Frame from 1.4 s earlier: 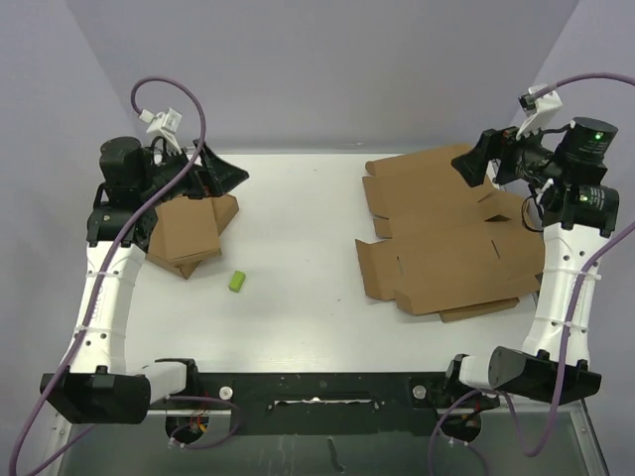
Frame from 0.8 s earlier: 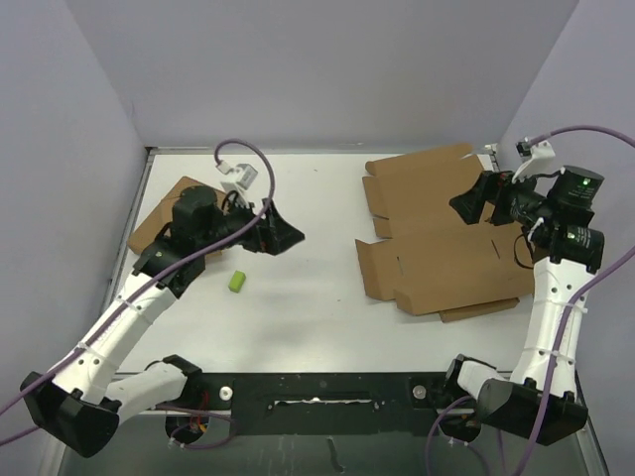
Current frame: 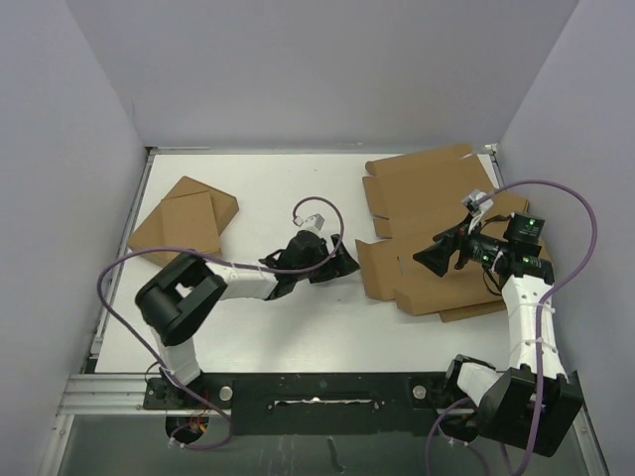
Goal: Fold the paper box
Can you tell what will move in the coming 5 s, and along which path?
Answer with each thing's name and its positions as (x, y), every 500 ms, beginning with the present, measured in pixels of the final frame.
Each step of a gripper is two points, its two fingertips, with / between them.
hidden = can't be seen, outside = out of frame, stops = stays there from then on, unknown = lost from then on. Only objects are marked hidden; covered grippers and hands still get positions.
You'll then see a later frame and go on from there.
unfolded brown cardboard box: (446, 234) (412, 247) (378, 259) (343, 271) (342, 272) (342, 272) (343, 273) (344, 273) (344, 273) (341, 269) (341, 265)
robot's left gripper: (336, 271)/(358, 266) (364, 253)/(367, 252) (316, 250)/(317, 250) (251, 270)/(272, 271) (255, 248)/(275, 246) (275, 213)/(291, 208) (279, 220)/(293, 216) (276, 223)/(290, 219) (287, 221)/(295, 219) (295, 218)/(296, 217) (297, 199)/(298, 199)
robot's right gripper: (415, 255)/(434, 237) (416, 253)/(437, 235) (416, 253)/(437, 235) (415, 252)/(435, 235) (404, 256)/(421, 243) (404, 254)/(423, 244) (405, 253)/(424, 243) (404, 253)/(424, 243) (404, 254)/(423, 244) (404, 254)/(423, 243) (419, 240)/(441, 230)

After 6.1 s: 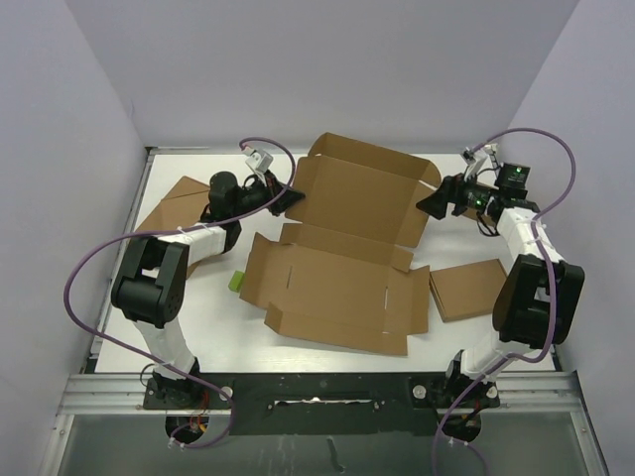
unfolded brown cardboard box: (347, 248) (347, 249) (350, 249) (357, 236) (357, 230) (355, 197) (357, 175) (357, 194) (358, 208) (362, 189) (361, 182)
robot's left gripper: (304, 193)/(305, 194) (306, 193)/(306, 194) (307, 194)/(307, 195) (282, 190)/(294, 195) (266, 245)/(277, 244) (288, 245)/(296, 241) (324, 211)/(337, 207) (335, 187)/(350, 183) (325, 213)/(341, 204) (255, 149)/(275, 152) (271, 130)/(287, 150)
robot's right gripper: (417, 204)/(435, 195) (417, 197)/(424, 192) (422, 194)/(423, 194) (435, 187)/(436, 186) (438, 186)/(439, 185) (446, 159)/(447, 158) (445, 157)/(445, 157) (431, 163)/(431, 163) (422, 173)/(423, 173) (426, 160)/(427, 158) (424, 164)/(426, 162)

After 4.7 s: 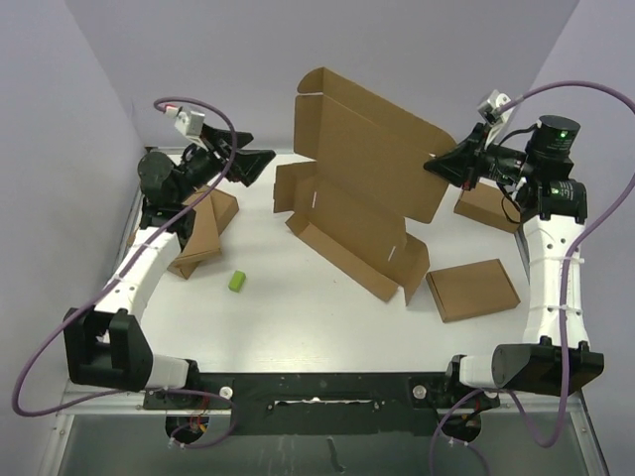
unfolded brown cardboard box: (363, 182) (359, 182) (356, 186) (355, 190) (355, 190) (358, 186) (362, 169) (362, 158) (358, 159) (354, 161) (352, 161)
robot's left gripper: (251, 135)/(273, 151) (280, 122)/(291, 142) (307, 142)/(307, 143) (305, 144)/(305, 145) (304, 146)/(304, 147) (303, 143)/(303, 145) (265, 154)/(278, 156) (323, 211)/(335, 199) (331, 203)/(341, 190) (337, 191)/(344, 183) (340, 181)/(340, 181)
robot's right gripper: (425, 163)/(426, 161) (424, 164)/(425, 162) (424, 168)/(425, 166) (425, 173)/(430, 163) (424, 163)/(431, 150) (422, 157)/(423, 155) (431, 145)/(432, 143) (421, 153)/(421, 152) (416, 151)/(417, 151) (412, 155)/(413, 155) (413, 164)/(413, 165)

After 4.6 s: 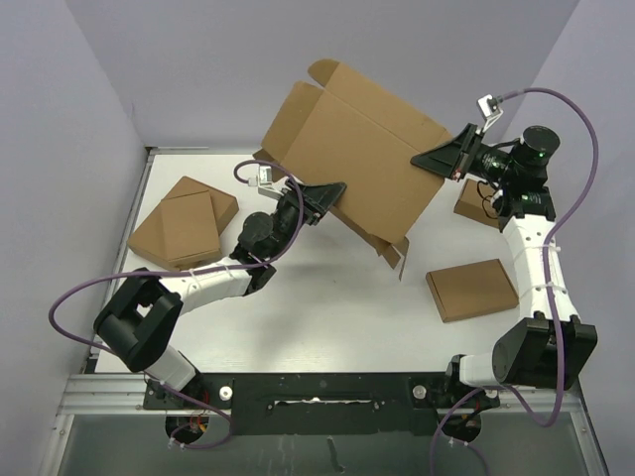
unfolded brown cardboard box: (353, 162) (352, 161) (352, 169) (355, 172) (359, 160) (360, 151) (358, 132) (361, 117) (364, 111) (363, 114) (360, 141)
robot's left gripper: (339, 188)/(343, 183) (341, 182)/(341, 181) (326, 193)/(331, 186) (315, 185)/(317, 180) (317, 178)/(317, 177) (296, 223)/(303, 221) (277, 254)/(284, 253) (286, 238)/(295, 235) (298, 223)/(305, 223) (307, 207)/(314, 206) (306, 212)/(307, 211)
robot's right gripper: (411, 159)/(411, 159) (413, 166)/(413, 166) (412, 168)/(413, 168) (412, 169)/(413, 169) (416, 167)/(416, 167) (426, 145)/(427, 145) (428, 122)/(428, 122) (454, 91)/(454, 90) (453, 93)/(453, 92) (453, 94)/(453, 94) (449, 108)/(450, 108)

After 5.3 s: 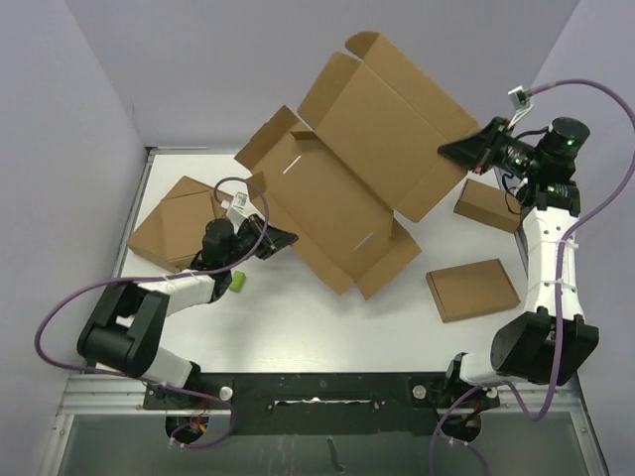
unfolded brown cardboard box: (358, 166) (350, 222) (347, 238) (348, 240) (349, 241) (350, 241) (350, 241) (349, 242) (347, 245) (343, 250) (343, 251)
robot's left gripper: (295, 236)/(296, 235) (281, 271)/(282, 270) (278, 276)/(279, 275) (280, 278)/(281, 277) (285, 274)/(295, 267) (290, 270)/(294, 267) (288, 277)/(293, 273) (286, 271)/(295, 265) (269, 259)/(279, 254) (253, 231)/(261, 229) (255, 240)/(260, 240)
robot's right gripper: (438, 148)/(439, 148) (421, 220)/(423, 219) (420, 228)/(421, 228) (420, 228)/(421, 228) (419, 232)/(420, 231) (418, 232)/(419, 232) (417, 232)/(419, 232) (417, 232)/(418, 232) (417, 234)/(418, 234) (420, 234)/(421, 234) (423, 235)/(424, 235)

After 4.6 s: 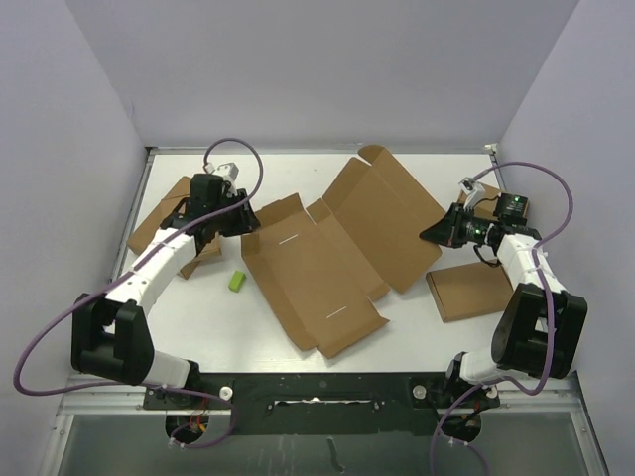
unfolded brown cardboard box: (342, 251) (343, 251) (344, 251) (346, 249) (349, 248) (351, 246) (355, 243) (357, 238) (361, 201) (374, 139) (362, 159)
robot's left gripper: (249, 226)/(259, 225) (254, 245)/(258, 245) (247, 252)/(251, 252) (261, 260)/(265, 260) (262, 309)/(263, 309) (275, 292)/(277, 292) (287, 286)/(293, 283) (288, 285)/(295, 281) (262, 248)/(281, 249) (225, 138)/(242, 149) (214, 96)/(224, 114)
robot's right gripper: (421, 235)/(423, 235) (423, 235)/(424, 235) (425, 236)/(426, 236) (428, 235)/(429, 234) (428, 234)/(430, 234) (428, 234)/(430, 234) (429, 233)/(430, 232) (428, 232)/(429, 232) (437, 198)/(438, 197) (456, 150)/(458, 148) (453, 159)/(454, 156)

